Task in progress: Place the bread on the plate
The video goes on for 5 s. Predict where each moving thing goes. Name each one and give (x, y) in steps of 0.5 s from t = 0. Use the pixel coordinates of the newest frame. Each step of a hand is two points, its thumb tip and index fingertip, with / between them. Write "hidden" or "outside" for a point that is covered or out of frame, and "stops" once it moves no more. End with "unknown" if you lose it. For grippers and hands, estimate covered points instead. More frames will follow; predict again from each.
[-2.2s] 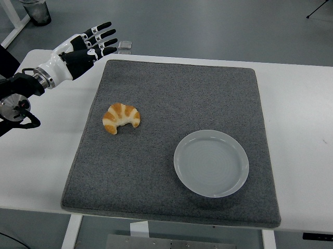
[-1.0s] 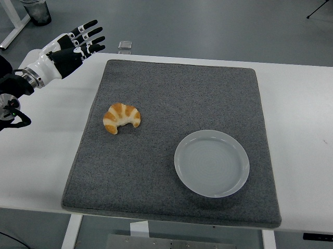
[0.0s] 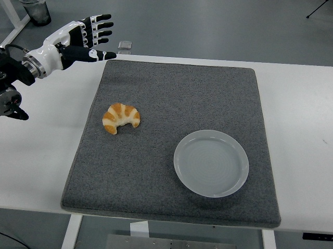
golden croissant: (121, 118) (121, 118) (121, 118) (121, 118) (121, 118) (121, 117) (121, 114) (111, 96) (109, 45) (174, 26) (253, 81)
black and white robot hand: (116, 56)/(110, 16) (123, 81)/(127, 36) (110, 107)/(131, 69) (115, 119)/(139, 85) (123, 127)/(145, 93) (126, 128)/(143, 102) (129, 121)/(141, 107) (120, 102)/(131, 92) (121, 50)/(132, 41) (187, 34)/(201, 27) (263, 94)/(282, 88)

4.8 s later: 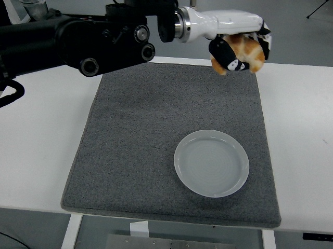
golden croissant: (238, 53) (251, 103) (235, 141) (225, 154) (221, 154) stops
black and white robot hand: (249, 66)/(266, 58) (260, 116)/(278, 111) (242, 151)/(258, 148) (232, 164)/(247, 160) (229, 164)/(244, 158) (229, 167)/(249, 155) (220, 166)/(247, 142) (217, 141)/(241, 102) (210, 92)/(218, 50) (185, 47)/(180, 11) (136, 14)/(124, 0)

